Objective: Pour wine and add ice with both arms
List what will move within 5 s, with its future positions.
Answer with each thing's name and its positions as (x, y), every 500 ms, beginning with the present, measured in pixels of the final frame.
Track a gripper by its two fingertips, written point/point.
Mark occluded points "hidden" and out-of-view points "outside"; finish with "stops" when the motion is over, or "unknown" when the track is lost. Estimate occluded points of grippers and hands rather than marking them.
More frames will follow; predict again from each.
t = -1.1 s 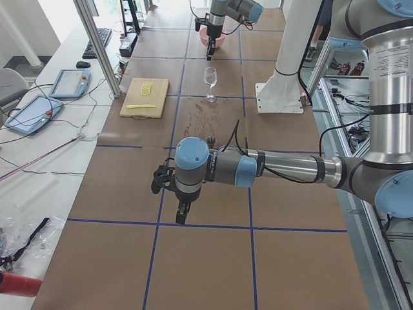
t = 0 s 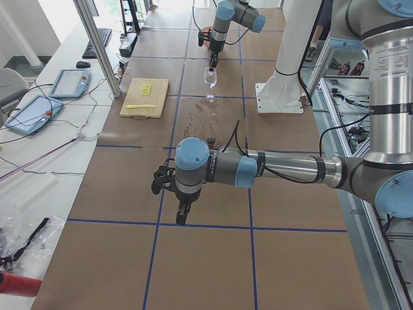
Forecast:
clear ice cube: (212, 70) (211, 77) (210, 82) stops
robot's left gripper: (182, 221)/(189, 198) (182, 221)/(189, 198) (183, 222)/(190, 199) (190, 227)/(196, 204) (192, 229)/(198, 205) stops
robot's right gripper: (211, 71)/(210, 67) (212, 70)/(211, 61) (202, 52)/(200, 44) (193, 30)/(189, 22) (197, 14)/(192, 7) (204, 8)/(203, 1) (208, 6)/(208, 0) stops

